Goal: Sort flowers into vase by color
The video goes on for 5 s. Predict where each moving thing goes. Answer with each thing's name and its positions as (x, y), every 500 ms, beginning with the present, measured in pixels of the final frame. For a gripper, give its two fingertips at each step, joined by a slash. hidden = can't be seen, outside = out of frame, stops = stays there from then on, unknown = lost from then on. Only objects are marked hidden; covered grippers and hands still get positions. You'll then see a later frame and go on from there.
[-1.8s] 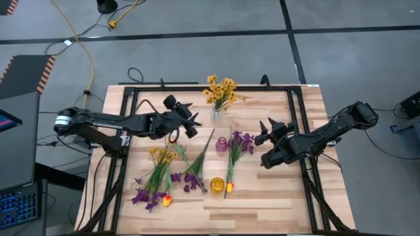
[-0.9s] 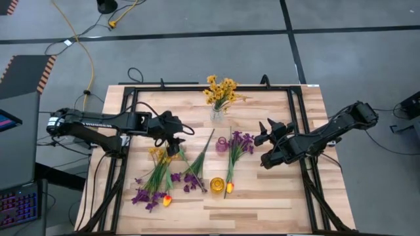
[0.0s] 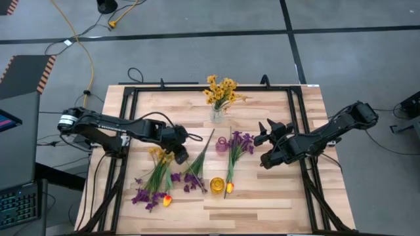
yellow-orange tulip: (184, 157) (184, 157) (184, 157) (184, 157) (184, 157) (183, 148) (183, 134) (182, 119) (182, 117) (201, 134) (211, 153)
robot's left gripper: (183, 147)/(186, 153) (180, 154)/(187, 155) (182, 160)/(189, 160) (182, 157)/(189, 157) (184, 157)/(189, 157) (186, 155)/(187, 155) (188, 145)/(188, 145) (183, 123)/(183, 123) (183, 120)/(183, 120) (202, 142)/(202, 142) (214, 164)/(214, 164)

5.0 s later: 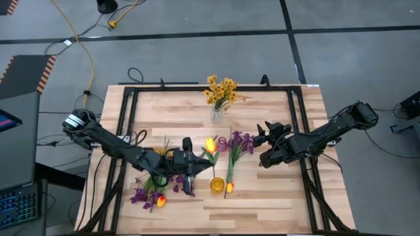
yellow-orange tulip: (211, 153) (212, 158) (213, 161) (214, 162) (216, 164) (217, 166) (217, 169) (218, 168) (220, 166) stops
robot's left gripper: (214, 164)/(214, 164) (214, 166)/(214, 166) (216, 169)/(216, 169) (218, 168)/(218, 168) (217, 169)/(217, 169) (217, 172)/(217, 173) (216, 172)/(216, 175) (215, 170)/(215, 179) (214, 173)/(213, 183) (204, 168)/(204, 178) (196, 158)/(198, 166)

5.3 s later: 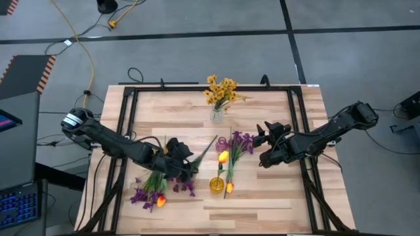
purple flower bunch: (190, 172) (190, 172) (190, 172) (189, 172) (187, 169) (182, 162) (175, 155) (173, 154) (170, 153) (178, 154) (180, 152)
robot's left gripper: (193, 154)/(197, 162) (194, 159)/(197, 165) (194, 158)/(198, 165) (194, 161)/(198, 167) (195, 162)/(196, 163) (192, 156)/(192, 157) (183, 152)/(183, 152) (177, 147)/(177, 148) (176, 150)/(176, 151) (187, 151)/(187, 151) (192, 146)/(192, 147)
robot's right gripper: (256, 124)/(264, 122) (256, 124)/(264, 122) (256, 124)/(264, 122) (256, 124)/(263, 122) (254, 126)/(261, 121) (247, 127)/(254, 121) (241, 131)/(247, 123) (238, 130)/(243, 120) (235, 128)/(239, 118) (234, 133)/(236, 122) (234, 139)/(234, 129)

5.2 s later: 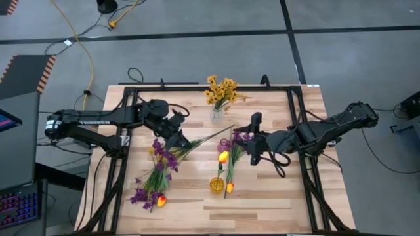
purple flower bunch: (180, 151) (182, 154) (186, 159) (187, 158) (188, 157) (194, 153) (201, 148) (208, 140) (213, 128) (216, 114) (215, 96)
robot's left gripper: (192, 147)/(192, 147) (195, 149)/(195, 149) (199, 155)/(199, 155) (200, 155)/(200, 155) (202, 153)/(201, 154) (205, 151)/(203, 155) (204, 147)/(202, 150) (205, 142)/(203, 146) (198, 139)/(194, 143) (186, 131)/(182, 137) (184, 123)/(181, 130)
robot's right gripper: (234, 140)/(234, 129) (227, 143)/(226, 134) (222, 143)/(221, 135) (222, 141)/(221, 139) (222, 140)/(222, 139) (223, 139)/(223, 139) (233, 135)/(233, 134) (245, 132)/(245, 131) (254, 127)/(255, 126) (255, 123)/(255, 122) (247, 115)/(247, 114)

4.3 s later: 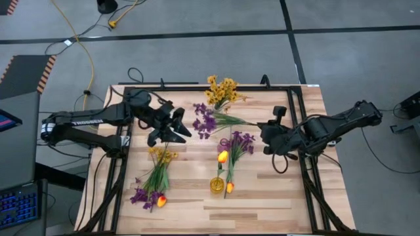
purple flower bunch: (217, 121) (215, 103) (214, 86) (209, 84) (207, 85) (204, 90) (201, 95) (199, 98) (198, 100) (197, 104) (195, 107)
robot's left gripper: (191, 136)/(186, 141) (183, 123)/(179, 131) (186, 115)/(184, 123) (204, 108)/(203, 117) (214, 102)/(215, 111) (220, 103)/(222, 112) (220, 103)/(222, 113) (221, 101)/(223, 110) (221, 104)/(223, 113) stops
robot's right gripper: (257, 124)/(257, 123) (250, 120)/(250, 119) (246, 106)/(246, 105) (241, 105)/(241, 104) (238, 106)/(238, 105) (234, 109)/(234, 108) (229, 111)/(230, 110) (228, 111)/(229, 110) stops

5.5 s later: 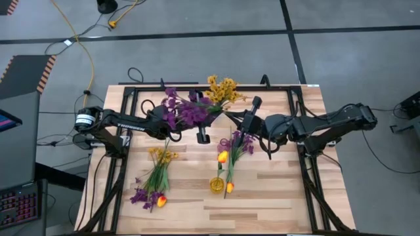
purple flower bunch: (194, 110) (197, 108) (204, 108) (211, 113) (213, 117) (215, 121) (216, 122) (218, 123) (219, 123) (220, 124) (222, 125)
robot's left gripper: (222, 108)/(222, 109) (223, 106)/(223, 106) (222, 113)/(222, 114) (222, 123)/(222, 123) (220, 126)/(220, 126) (224, 131)/(224, 131) (226, 130)/(226, 130) (224, 132)/(224, 132) (223, 132)/(223, 132) (223, 132)/(223, 133) (222, 131)/(223, 137)
robot's right gripper: (226, 114)/(227, 112) (227, 113)/(231, 107) (248, 115)/(254, 106) (256, 120)/(262, 112) (249, 126)/(255, 118) stops

